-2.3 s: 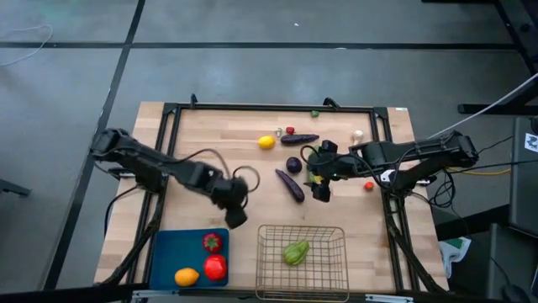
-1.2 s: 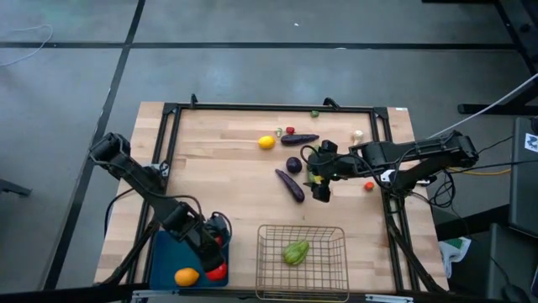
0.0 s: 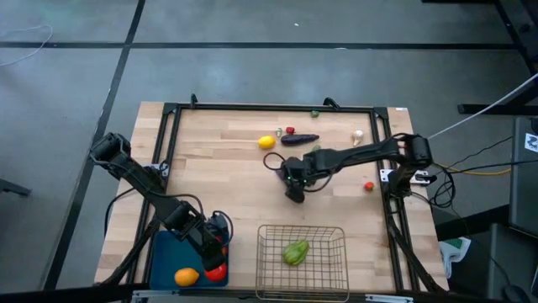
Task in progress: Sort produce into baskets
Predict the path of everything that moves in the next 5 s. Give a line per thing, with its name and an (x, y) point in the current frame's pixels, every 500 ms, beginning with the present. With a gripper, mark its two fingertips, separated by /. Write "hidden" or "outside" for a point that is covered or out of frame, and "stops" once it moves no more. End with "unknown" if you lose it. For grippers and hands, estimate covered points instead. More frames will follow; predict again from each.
long purple eggplant: (292, 186) (291, 185) (290, 184) (289, 183) (298, 212) (308, 241) (306, 242) (305, 243) (308, 243) stops
robot's left gripper: (215, 244)/(220, 255) (215, 244)/(220, 255) (215, 243)/(220, 255) (217, 242)/(222, 253) (218, 241)/(222, 253) (218, 241)/(222, 253) (218, 241)/(222, 253) (218, 240)/(222, 253) (218, 240)/(222, 253) (223, 234)/(229, 245) (248, 201)/(252, 213)
robot's right gripper: (292, 190)/(302, 176) (290, 197)/(299, 183) (292, 194)/(296, 187) (292, 193)/(296, 186) (304, 224)/(306, 214) (319, 251)/(317, 239) (315, 252)/(313, 240) (314, 252)/(313, 240) (315, 256)/(313, 239) (316, 258)/(313, 237) (319, 259)/(316, 237)

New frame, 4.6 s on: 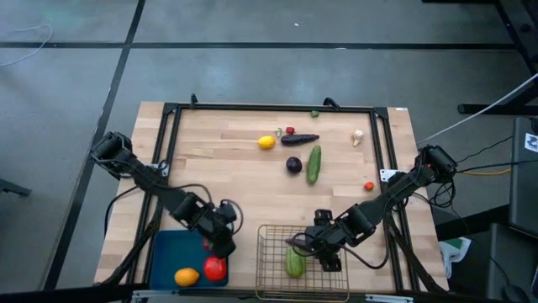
robot's left gripper: (227, 230)/(232, 241) (253, 192)/(256, 203) (265, 154)/(269, 166) (268, 152)/(269, 165) (268, 153)/(269, 165) (268, 145)/(270, 157) (271, 122)/(275, 133) (273, 132)/(275, 143) (270, 135)/(273, 145) (268, 136)/(272, 146) (267, 139)/(270, 147)
robot's right gripper: (316, 258)/(313, 237) (319, 259)/(316, 236) (319, 260)/(314, 237) (319, 260)/(314, 237) (319, 260)/(314, 237) (324, 255)/(319, 232) (327, 222)/(323, 199) (334, 199)/(331, 177) stops

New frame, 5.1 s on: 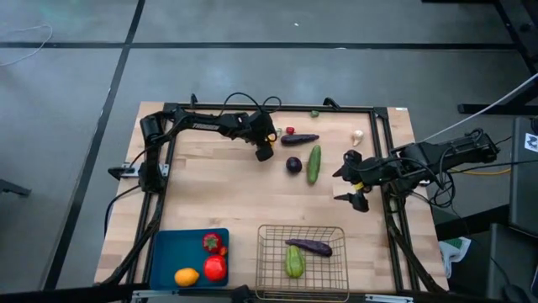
yellow lemon: (266, 142) (265, 139) hidden hidden hidden hidden hidden hidden (197, 258) hidden (196, 259)
robot's left gripper: (267, 139)/(270, 146) (265, 139)/(268, 147) (244, 166)/(247, 175) (217, 205)/(219, 215) (196, 232)/(199, 244) (187, 246)/(191, 257) (188, 249)/(191, 261) (188, 249)/(192, 264) (188, 247)/(193, 266) (195, 256)/(201, 274) (220, 236)/(230, 250)
robot's right gripper: (334, 197)/(333, 176) (332, 192)/(333, 172) (332, 192)/(333, 172) (332, 192)/(333, 172) (332, 192)/(333, 172) (332, 192)/(333, 172) (332, 192)/(333, 172) (332, 192)/(333, 172) (344, 186)/(348, 167) (353, 184)/(358, 165) (347, 177)/(355, 159)

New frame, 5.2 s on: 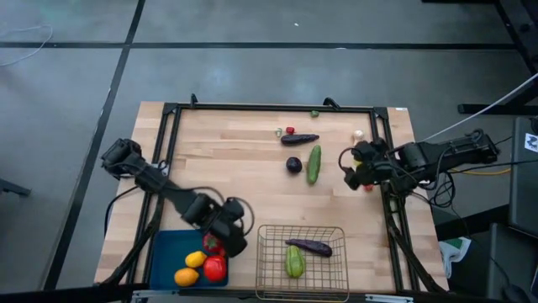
green cucumber: (314, 164) (314, 164) (314, 164) (314, 164) (315, 165) (314, 171) (311, 188) (309, 230) (309, 242) (303, 247) (308, 255)
robot's left gripper: (228, 224)/(238, 238) (266, 182)/(270, 198) (263, 160)/(265, 175) (256, 164)/(258, 177) (263, 169)/(264, 183) stops
robot's right gripper: (342, 166)/(355, 152) (325, 157)/(340, 147) (310, 159)/(325, 152) (308, 165)/(323, 158) (311, 169)/(320, 164) (312, 170)/(320, 165) (304, 197)/(308, 190) (308, 242)/(307, 231) (309, 251)/(308, 238) (308, 254)/(307, 237) (310, 264)/(307, 247)

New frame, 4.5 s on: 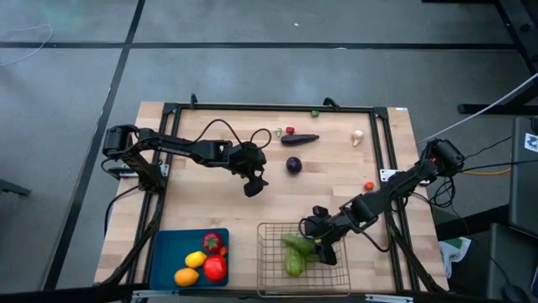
green cucumber: (303, 247) (308, 255) (311, 259) stops
robot's left gripper: (265, 171)/(268, 184) (265, 171)/(268, 184) (265, 171)/(268, 184) (265, 171)/(268, 184) (258, 157)/(259, 173) (239, 143)/(240, 158) (239, 143)/(240, 158) (239, 143)/(240, 158) (239, 143)/(240, 159) (238, 143)/(240, 159) (243, 149)/(244, 165)
robot's right gripper: (308, 254)/(307, 237) (310, 264)/(307, 247) (303, 261)/(298, 242) (302, 259)/(295, 236) (284, 211)/(284, 190) (278, 171)/(286, 153) (281, 165)/(294, 152) (284, 164)/(300, 155) (285, 169)/(301, 161) (289, 173)/(298, 166) (287, 177)/(294, 167)

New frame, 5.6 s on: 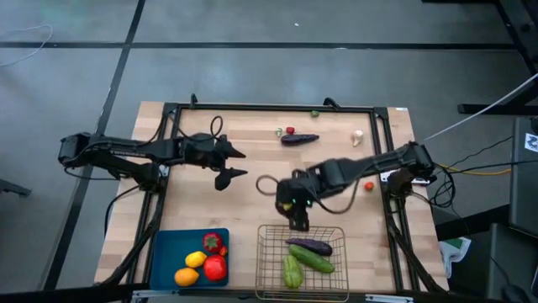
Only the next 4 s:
robot's left gripper: (246, 158)/(247, 172) (251, 171)/(249, 187) (253, 175)/(250, 192) stops
robot's right gripper: (287, 218)/(288, 203) (297, 260)/(293, 243) (299, 263)/(295, 247) (301, 268)/(295, 243) (318, 236)/(313, 210) (332, 168)/(337, 147) (345, 140)/(360, 128) (351, 137)/(368, 129) (352, 139)/(365, 133)

